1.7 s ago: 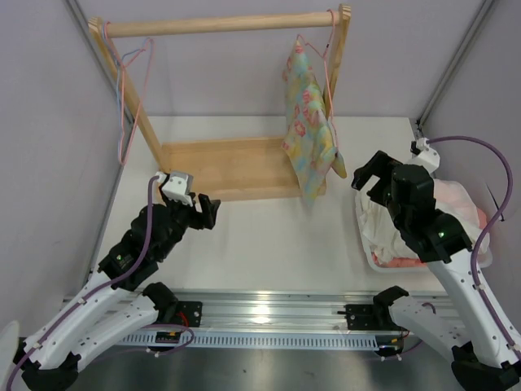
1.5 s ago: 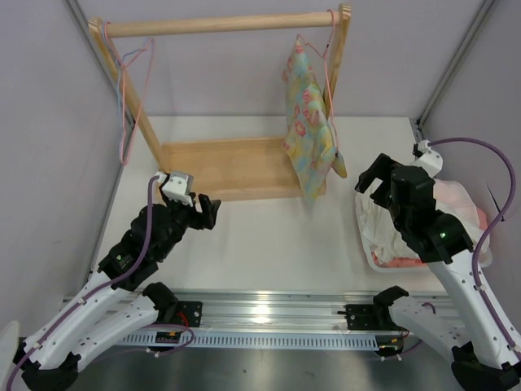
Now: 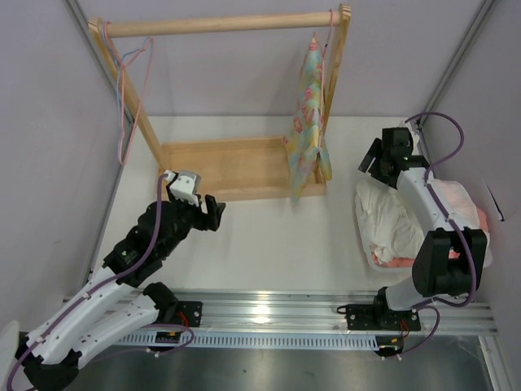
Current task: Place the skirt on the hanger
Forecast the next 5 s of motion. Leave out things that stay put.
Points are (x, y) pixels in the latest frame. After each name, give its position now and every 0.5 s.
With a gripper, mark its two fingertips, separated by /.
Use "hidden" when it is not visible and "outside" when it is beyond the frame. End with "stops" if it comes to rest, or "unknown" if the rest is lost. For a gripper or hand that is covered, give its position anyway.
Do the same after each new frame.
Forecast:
white ruffled skirt: (415, 220) (415, 219) (415, 218) (409, 209) (382, 200) (335, 224) (282, 233) (259, 227) (250, 226) stops
robot's left gripper: (202, 196)/(224, 203) (202, 196)/(225, 203) (203, 197)/(225, 204) (203, 197)/(225, 204) (202, 197)/(225, 204) (200, 191)/(223, 198) (172, 172)/(197, 170) (183, 177)/(208, 175) (192, 187)/(213, 184) (192, 176)/(212, 173) (195, 182)/(213, 180)
robot's right gripper: (366, 169)/(387, 180) (366, 172)/(385, 181) (377, 185)/(382, 188) (398, 157)/(399, 157) (394, 143)/(394, 143) (306, 187)/(307, 186) (242, 190)/(243, 190) (251, 186)/(271, 185) (263, 198)/(271, 198) (262, 205)/(268, 205) (260, 206)/(266, 206)

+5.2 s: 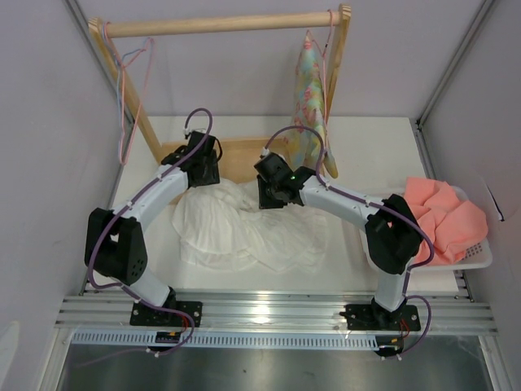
white ruffled skirt: (249, 226) (249, 226) (249, 226) (249, 223) (240, 189) (233, 147) (239, 157) (238, 186) (241, 195) (243, 200) (241, 203)
robot's left gripper: (195, 182)/(212, 180) (191, 185)/(207, 183) (192, 184)/(205, 183) (199, 185)/(199, 185) (185, 148)/(185, 148) (173, 82)/(173, 82) (191, 149)/(191, 149) (201, 212)/(201, 212) (208, 230)/(208, 230) (211, 238)/(211, 238) (204, 233)/(214, 231)
robot's right gripper: (260, 207)/(265, 207) (258, 209)/(265, 208) (258, 212)/(265, 211) (262, 210)/(262, 210) (269, 148)/(269, 148) (278, 89)/(278, 89) (287, 157)/(287, 157) (293, 205)/(293, 205) (295, 224)/(295, 224) (298, 234)/(298, 234) (299, 232)/(299, 232)

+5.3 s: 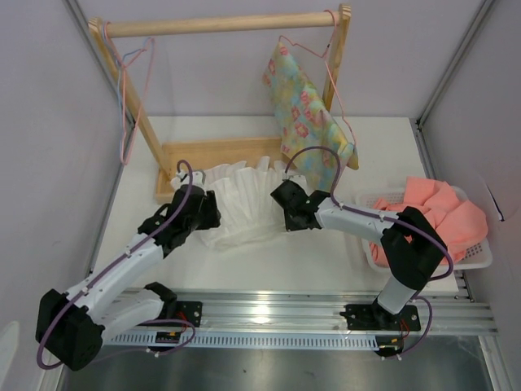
pink wire hanger: (130, 88) (130, 88) (130, 88) (130, 88) (130, 88) (130, 88) (133, 86) (137, 82) (139, 81) (141, 82) (144, 80)
robot's left gripper: (206, 216)/(219, 215) (176, 126)/(196, 126) (130, 79)/(147, 72) (121, 74)/(138, 66) (126, 83)/(143, 75) (123, 85)/(140, 77) (123, 87)/(139, 79) (120, 89)/(137, 82) (119, 91)/(136, 84) (124, 91)/(139, 86) (138, 88)/(138, 88)
robot's right gripper: (294, 225)/(294, 225) (294, 223)/(294, 223) (290, 222)/(290, 222) (285, 218)/(285, 218) stops

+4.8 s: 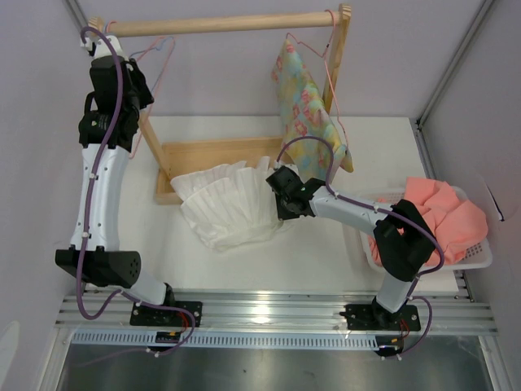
pink wire hanger: (142, 83) (148, 78) (165, 77) (199, 114) (221, 177) (226, 220) (233, 231) (235, 229) (237, 228) (243, 225) (252, 220)
robot's left gripper: (130, 92)/(143, 88) (148, 82)/(148, 82) (162, 75)/(162, 75) (185, 112)/(185, 112) (217, 184)/(217, 184) (218, 224)/(218, 224) (228, 235)/(228, 235) (229, 231)/(229, 231) (230, 229)/(230, 229) (235, 228)/(235, 228) (250, 223)/(250, 223)
robot's right gripper: (284, 216)/(284, 216) (284, 216)/(284, 216) (286, 215)/(286, 215) (288, 214)/(288, 214) (291, 211)/(291, 211) (300, 197)/(300, 197) (294, 201)/(294, 201) (296, 209)/(296, 209) (297, 210)/(297, 210) (292, 209)/(292, 209) (286, 206)/(286, 206)

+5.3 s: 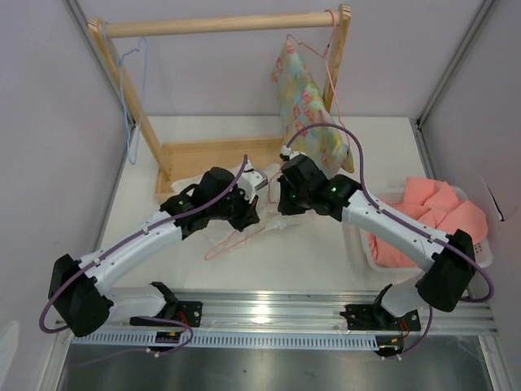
white ruffled skirt: (244, 203) (249, 207) (249, 207) (249, 207) (251, 208) (260, 211) (265, 213) (267, 213) stops
pink wire hanger: (257, 217) (265, 220) (271, 220) (272, 218) (272, 217) (272, 213) (270, 206) stops
robot's left gripper: (259, 220)/(259, 220) (267, 227)/(267, 227) (269, 225)/(269, 225) (270, 223)/(270, 223) (270, 224)/(270, 224) (265, 210)/(268, 213) (247, 192)/(257, 197) (199, 167)/(215, 167) (198, 227)/(207, 223) (223, 241)/(234, 240) (228, 242)/(238, 241)
robot's right gripper: (280, 209)/(280, 209) (289, 224)/(290, 224) (288, 210)/(298, 205) (283, 212)/(298, 202) (280, 206)/(289, 199) (290, 200)/(290, 200) (292, 199)/(292, 199) (293, 202)/(293, 202) stops

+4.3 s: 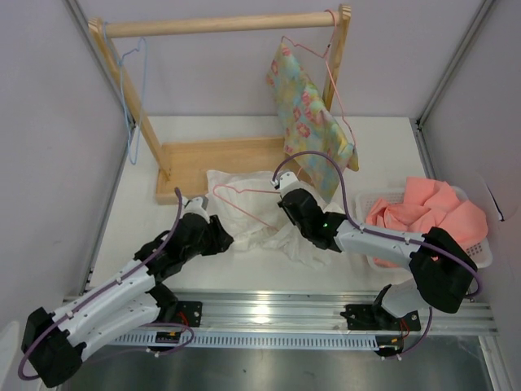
white ruffled skirt: (269, 214) (269, 215) (269, 215) (271, 215) (272, 218) (269, 220) (265, 221) (261, 222) stops
pink wire hanger: (272, 204) (272, 204) (272, 204) (268, 205) (264, 204) (261, 205) (262, 206) (264, 208) (265, 208) (260, 206) (258, 204)
robot's left gripper: (220, 240)/(231, 238) (226, 242)/(237, 241) (234, 239)/(234, 239) (218, 209)/(218, 209) (207, 196)/(207, 196) (203, 189)/(203, 189) (200, 191)/(200, 191) (203, 187)/(203, 187) (203, 187)/(203, 187) (207, 188)/(207, 188) (204, 184)/(204, 184)
robot's right gripper: (295, 203)/(295, 203) (295, 203)/(295, 202) (294, 203)/(294, 203) (292, 206)/(292, 206) (290, 206)/(290, 206) (288, 210)/(288, 210) (292, 212)/(292, 212) (288, 228)/(288, 228) (291, 220)/(292, 220) (293, 210)/(293, 210) (285, 211)/(286, 211)

